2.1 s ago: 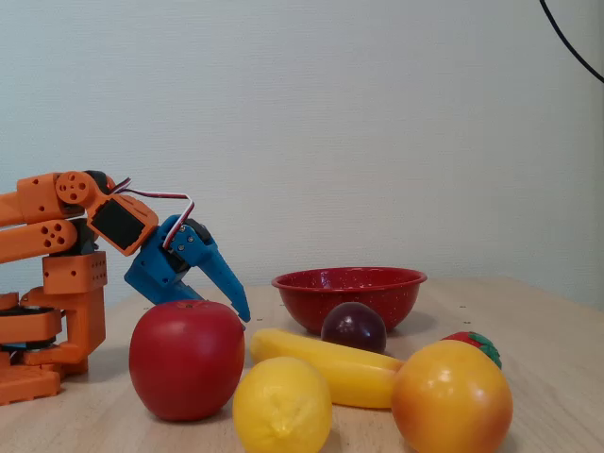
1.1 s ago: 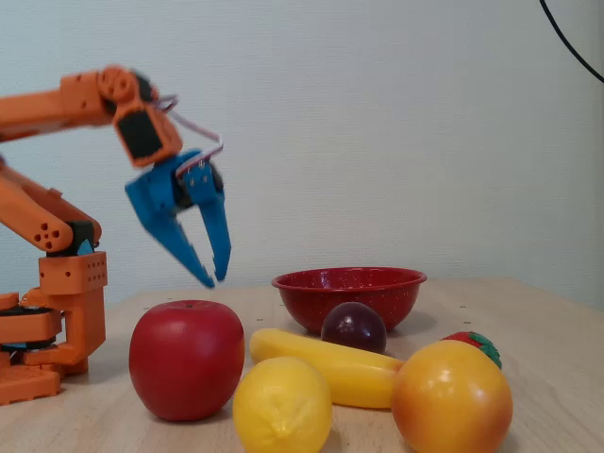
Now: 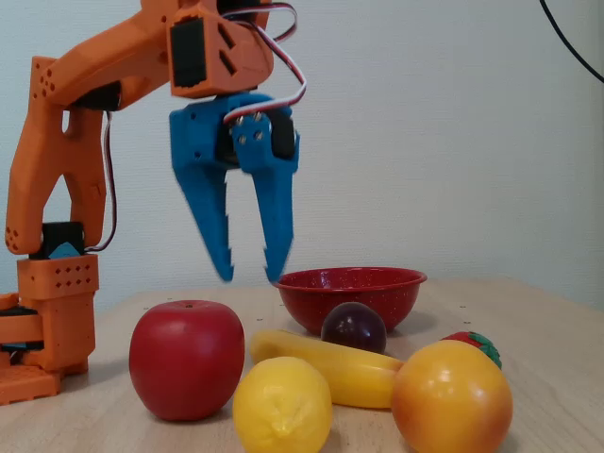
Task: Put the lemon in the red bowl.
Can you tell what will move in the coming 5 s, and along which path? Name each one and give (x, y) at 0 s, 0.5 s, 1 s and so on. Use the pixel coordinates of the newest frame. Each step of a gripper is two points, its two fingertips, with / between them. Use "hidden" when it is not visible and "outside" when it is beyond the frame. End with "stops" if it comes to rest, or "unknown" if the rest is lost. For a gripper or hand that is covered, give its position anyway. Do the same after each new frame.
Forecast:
yellow-orange peach: (452, 399) (452, 399) (452, 399) (452, 399) (452, 399) (454, 399) (464, 399) (471, 398) stops
blue gripper: (227, 280)/(273, 281) (191, 324)/(349, 289) (176, 363)/(361, 320) (172, 382)/(366, 336) (165, 419)/(361, 379) (186, 444)/(386, 395) (198, 451)/(398, 407) (210, 451)/(405, 407) (213, 451)/(400, 413) (213, 451)/(384, 428) (214, 451)/(365, 442)

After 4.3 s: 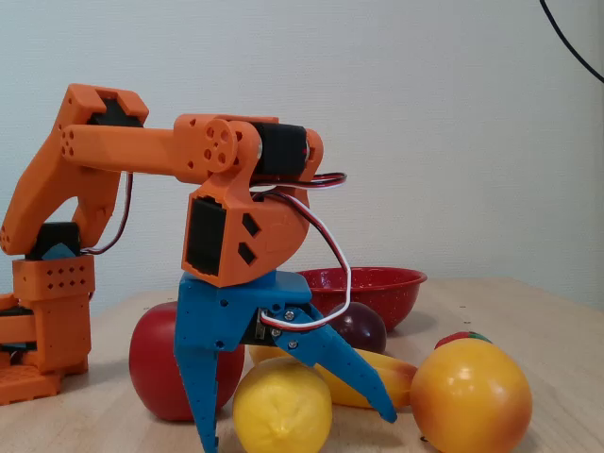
yellow lemon: (282, 408) (282, 408) (271, 409) (270, 408) (294, 285) (324, 158) (314, 172) (322, 220) (326, 259) (350, 285) (362, 294)
blue gripper: (213, 451)/(393, 421) (213, 451)/(372, 438) (215, 451)/(355, 449) (216, 443)/(338, 441) (252, 320)/(355, 301) (295, 195)/(378, 158) (293, 201)/(357, 172) (307, 248)/(355, 217) (312, 284)/(355, 257) (310, 294)/(353, 269) (315, 246)/(336, 231)

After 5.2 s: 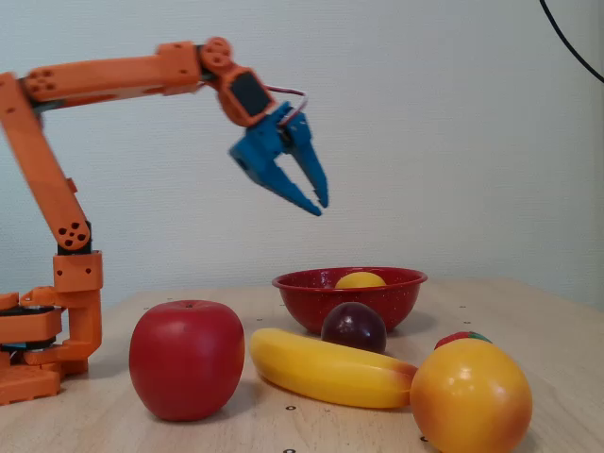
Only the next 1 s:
blue gripper: (320, 214)/(326, 207) (266, 263)/(272, 253) (250, 330)/(255, 320)

